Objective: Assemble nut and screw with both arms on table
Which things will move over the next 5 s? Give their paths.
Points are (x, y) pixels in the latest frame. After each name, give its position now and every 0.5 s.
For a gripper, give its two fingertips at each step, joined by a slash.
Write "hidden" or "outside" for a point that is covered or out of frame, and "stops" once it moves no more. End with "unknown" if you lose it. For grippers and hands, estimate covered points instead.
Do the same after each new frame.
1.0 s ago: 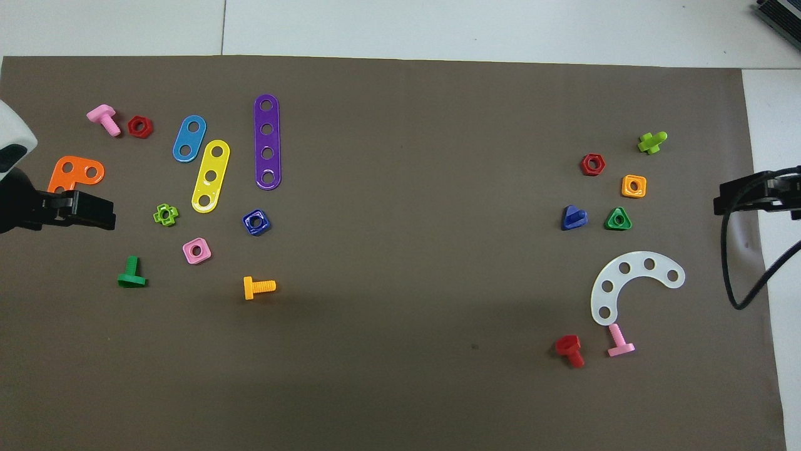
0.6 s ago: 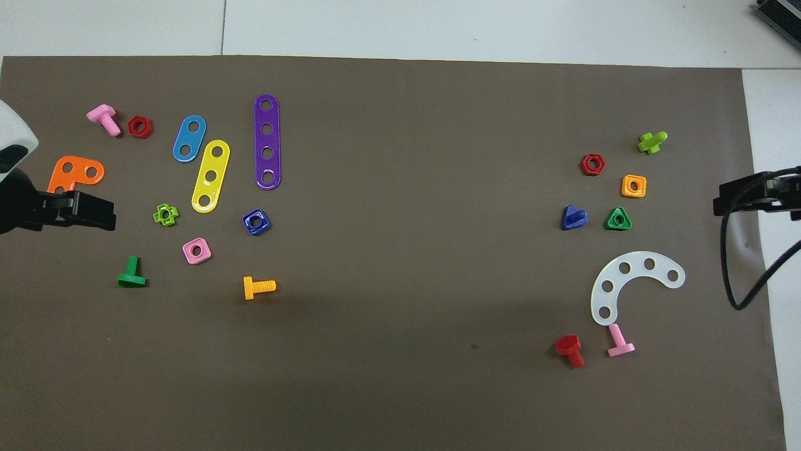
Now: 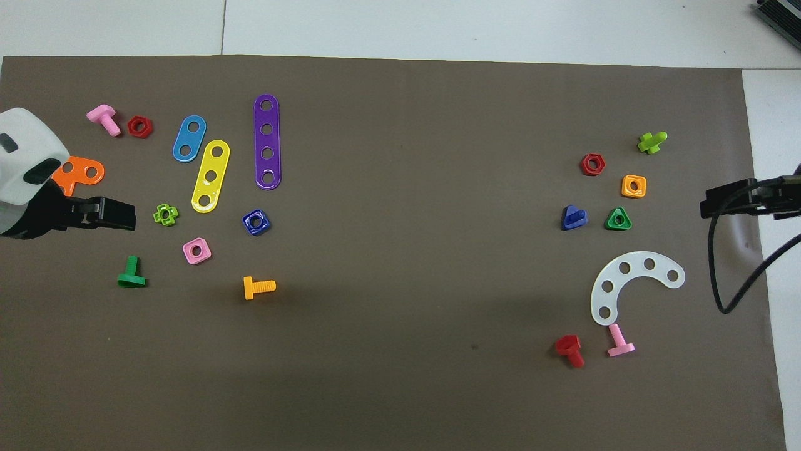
blue square nut: (257, 222) (257, 222) (257, 222) (257, 222) (257, 222) (255, 223) (256, 213) (267, 198) (288, 193) (303, 190) (328, 185)
blue triangular-head screw: (573, 218) (573, 218) (573, 218) (573, 218) (573, 218) (578, 206) (544, 188) (441, 197) hidden hidden hidden
robot's left gripper: (127, 221)/(62, 221) (167, 221)/(108, 221) (224, 204)/(179, 219) (262, 194)/(231, 217) (270, 206)/(242, 225) (265, 214)/(244, 227) (263, 202)/(243, 213) (277, 189)/(256, 199) (298, 183)/(277, 194) (313, 184)/(293, 196) (335, 170)/(316, 184)
robot's right gripper: (775, 211)/(706, 209) (681, 194)/(627, 199) (612, 193)/(569, 207) (594, 210)/(564, 220) (582, 217)/(571, 221) (584, 208)/(576, 210) (558, 186)/(548, 187) (418, 206)/(408, 206) (375, 214)/(365, 213) (377, 211)/(358, 210) (422, 205)/(374, 202)

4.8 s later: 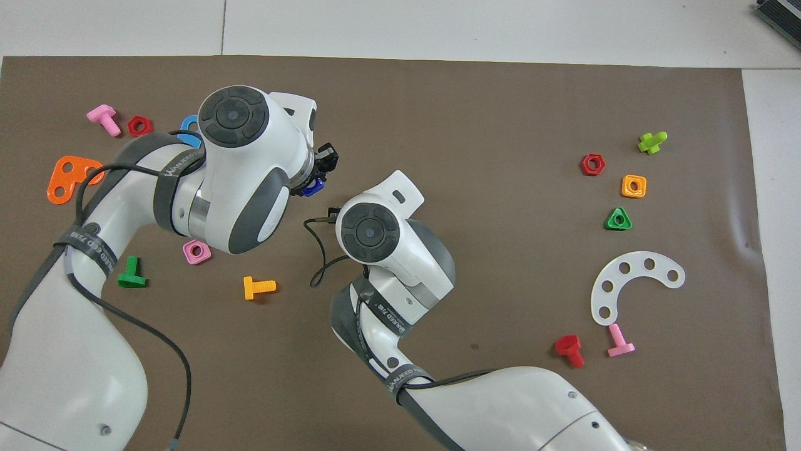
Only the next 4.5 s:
blue square nut: (310, 185) (348, 185) hidden (367, 205) stops
robot's left gripper: (319, 174)/(300, 187) (357, 172)/(338, 184) (372, 185)/(353, 197) (373, 197)/(354, 208) (375, 201)/(357, 212) (377, 201)/(355, 214) (365, 177)/(326, 202) (222, 176)/(165, 189) (121, 207)/(62, 205) (88, 211)/(20, 205)
robot's right gripper: (389, 214)/(351, 212) (485, 206)/(433, 203) (643, 192)/(585, 187) (777, 208)/(707, 195) (782, 215)/(713, 202) (778, 212)/(709, 207) stops

